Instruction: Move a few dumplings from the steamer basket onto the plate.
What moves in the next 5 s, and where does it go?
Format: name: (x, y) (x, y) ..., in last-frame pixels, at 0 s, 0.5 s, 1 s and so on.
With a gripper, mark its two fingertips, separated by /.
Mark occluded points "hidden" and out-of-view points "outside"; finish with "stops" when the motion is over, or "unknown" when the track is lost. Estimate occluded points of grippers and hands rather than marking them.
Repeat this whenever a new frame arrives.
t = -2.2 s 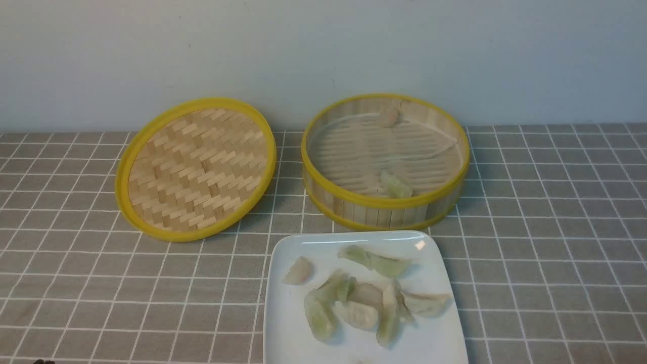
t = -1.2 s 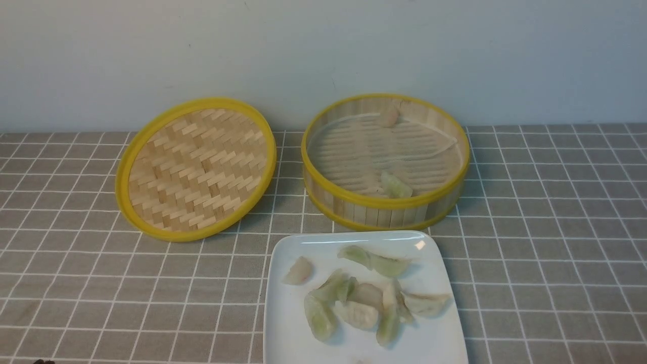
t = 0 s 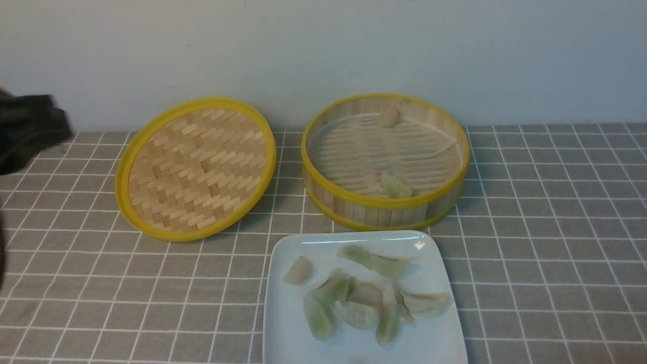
green dumpling: (396, 186) (396, 186) (396, 186) hidden hidden (405, 143) hidden hidden (346, 299) (354, 326) (358, 327)
robot's left gripper: (70, 131)/(70, 131) (306, 156)/(306, 156) (405, 152)/(405, 152) (399, 164)/(416, 168) (386, 185)/(423, 194) (401, 157)/(420, 162) (445, 86)/(468, 88) (356, 209)/(376, 220) (341, 292)/(361, 302) (339, 327)/(363, 345) (366, 149)/(381, 156)

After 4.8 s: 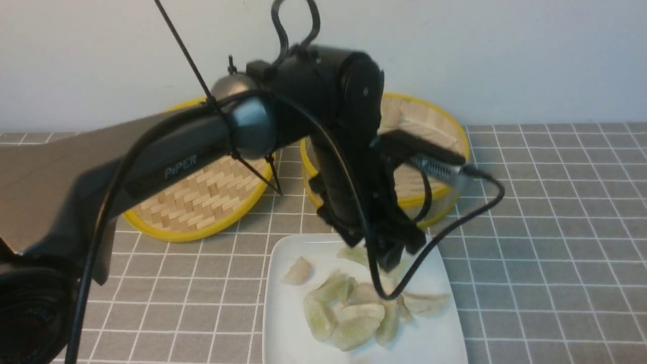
robot's left gripper: (365, 251)/(395, 272) (319, 57)/(319, 57) (332, 124)/(332, 124) (312, 109)/(312, 109) (234, 172)/(234, 172) (184, 248)/(184, 248) (218, 237)/(218, 237) (196, 277)/(196, 277) (42, 275)/(42, 275) outside outside
robot's right gripper: outside outside outside outside outside outside outside (536, 34)/(536, 34) (400, 67)/(400, 67) (374, 134)/(375, 134) (379, 95)/(396, 93)

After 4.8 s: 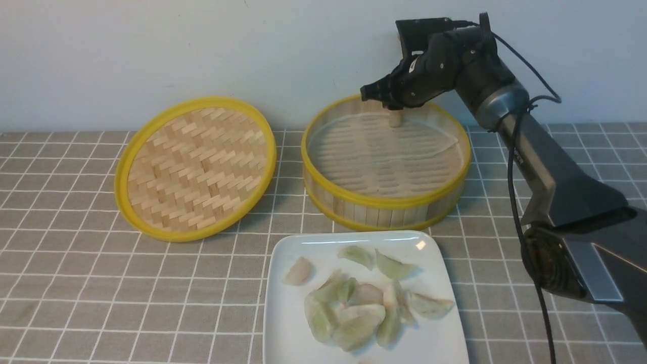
pale pink dumpling: (394, 116) hidden hidden hidden (411, 71) hidden hidden (416, 344) stops
robot's left gripper: outside outside outside outside outside (15, 303)/(15, 303) (15, 303)/(15, 303) (28, 194)/(28, 194) (5, 79)/(5, 79) (34, 172)/(34, 172) (36, 189)/(36, 189)
robot's right gripper: (384, 100)/(390, 100) (378, 118)/(405, 115) (395, 120)/(405, 119) (382, 26)/(394, 26) (448, 166)/(464, 160) (438, 333)/(451, 326) (394, 353)/(437, 340) (526, 253)/(531, 250) outside outside outside

